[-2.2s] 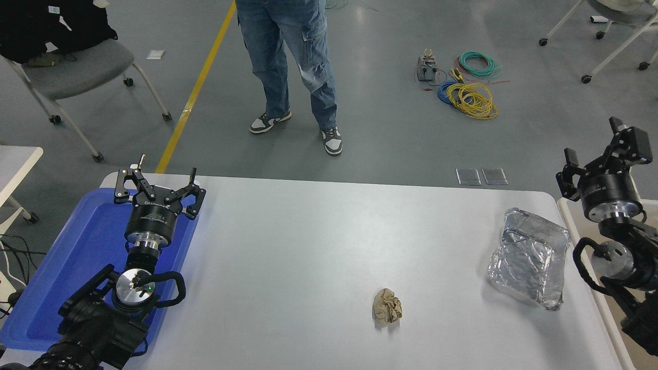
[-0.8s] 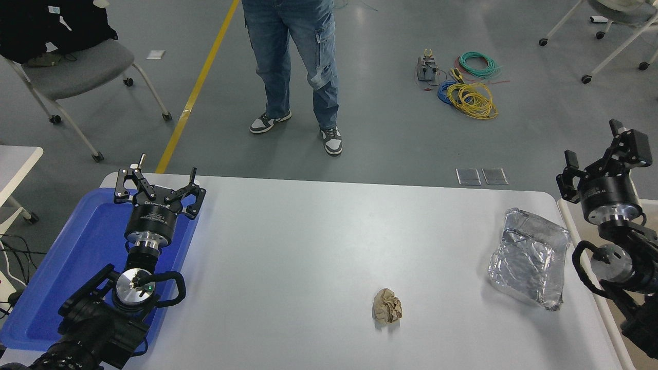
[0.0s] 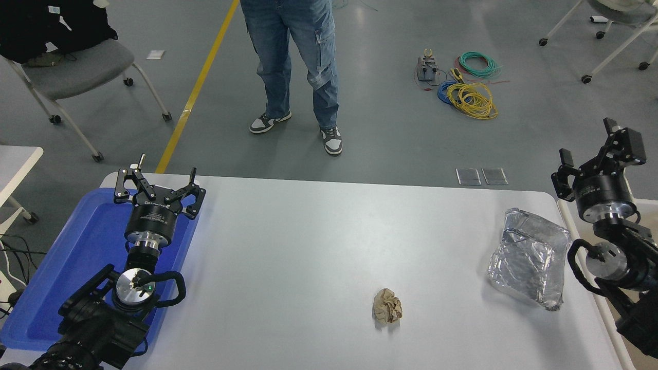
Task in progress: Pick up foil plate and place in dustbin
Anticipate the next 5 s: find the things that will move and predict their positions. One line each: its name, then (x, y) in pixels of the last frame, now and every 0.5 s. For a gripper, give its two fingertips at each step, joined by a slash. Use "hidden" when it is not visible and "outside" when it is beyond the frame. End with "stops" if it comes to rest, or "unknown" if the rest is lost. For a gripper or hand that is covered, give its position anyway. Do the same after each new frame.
robot's right gripper: (609, 122)/(567, 150) (597, 104)/(564, 137) (607, 68)/(590, 108) (571, 74)/(581, 108) (540, 128)/(578, 147) (516, 143)/(564, 152) (488, 156)/(538, 160) (477, 170)/(525, 174) (527, 206)/(575, 212) (564, 235)/(610, 246) (569, 251)/(613, 263)

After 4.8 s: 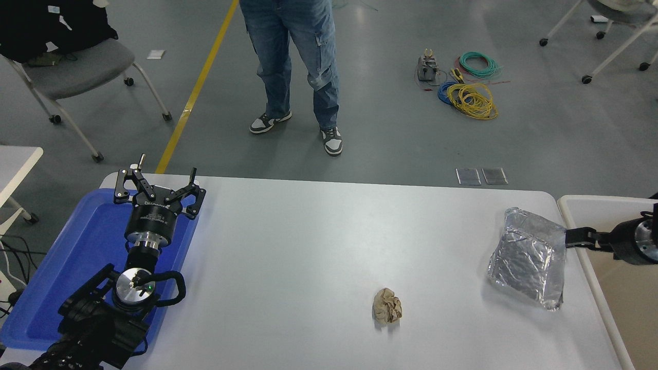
silver foil plate: (528, 258) (528, 258) (528, 258) (528, 258) (525, 257) (537, 225) (569, 191) (599, 153) (613, 133) (643, 152) hidden
robot's right gripper: (572, 243)/(617, 255) (564, 257)/(606, 271) (553, 262)/(591, 278) (550, 273)/(560, 277) (551, 274)/(551, 274) (569, 240)/(569, 240) (605, 205)/(605, 205) (637, 163)/(637, 163) (653, 151)/(653, 151) outside outside

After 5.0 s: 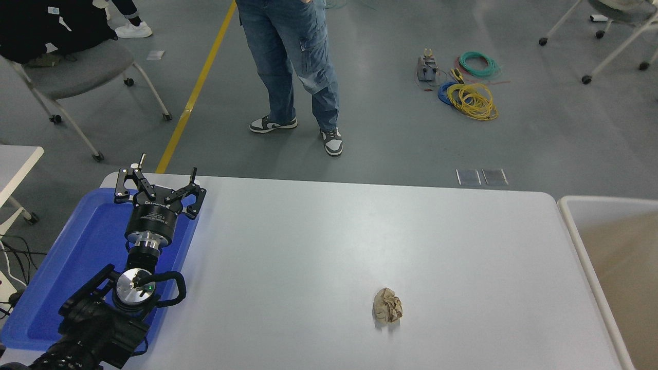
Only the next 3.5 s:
silver foil plate: hidden (652, 243) (644, 276) (638, 300) hidden hidden hidden hidden
robot's right gripper: outside outside outside outside outside (550, 133)/(594, 147) (500, 166)/(550, 174) (473, 199)/(528, 200)

